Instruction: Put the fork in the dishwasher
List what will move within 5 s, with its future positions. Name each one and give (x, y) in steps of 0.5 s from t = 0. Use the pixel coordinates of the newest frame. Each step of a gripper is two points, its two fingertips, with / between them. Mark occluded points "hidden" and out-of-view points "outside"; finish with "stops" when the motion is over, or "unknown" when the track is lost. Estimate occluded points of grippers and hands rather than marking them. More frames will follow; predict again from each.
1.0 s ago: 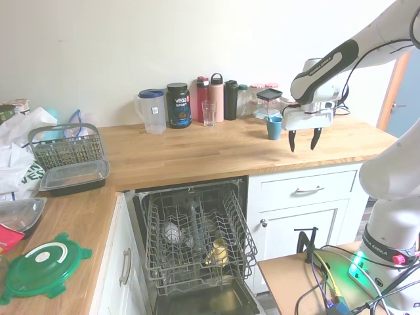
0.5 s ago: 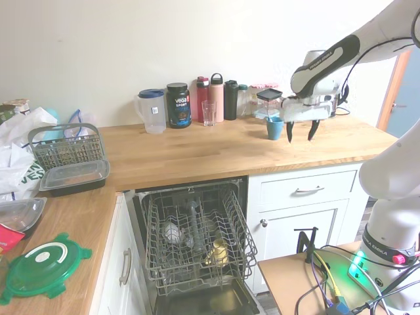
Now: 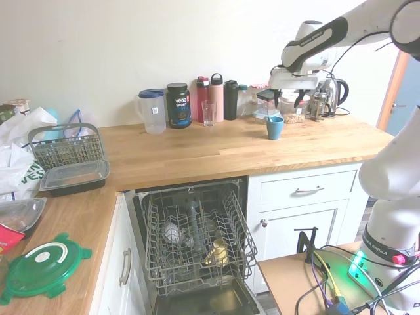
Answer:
white-handled fork: (270, 122) (270, 122) (270, 122) (270, 122) (270, 122) (271, 118) (274, 109) (283, 83) (254, 89) (233, 126) (201, 175)
robot gripper: (276, 108)/(295, 108) (263, 108)/(280, 107) (257, 108)/(273, 107) (265, 110)/(274, 109) (266, 111)/(270, 111) (267, 107)/(269, 107) (271, 97)/(273, 97) (281, 69)/(283, 69) (247, 74)/(249, 74) (223, 112)/(225, 111) (194, 159)/(196, 159)

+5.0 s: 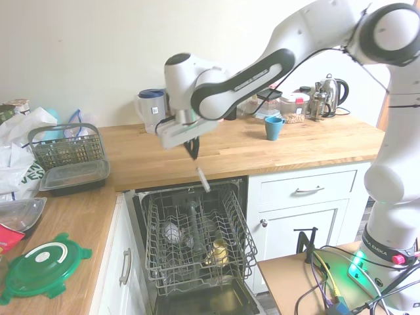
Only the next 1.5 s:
white-handled fork: (201, 175) (174, 206) (196, 221) (206, 240)
robot gripper: (194, 159)/(196, 159) (172, 190)/(175, 190) (194, 206)/(198, 206) (197, 207)/(205, 207)

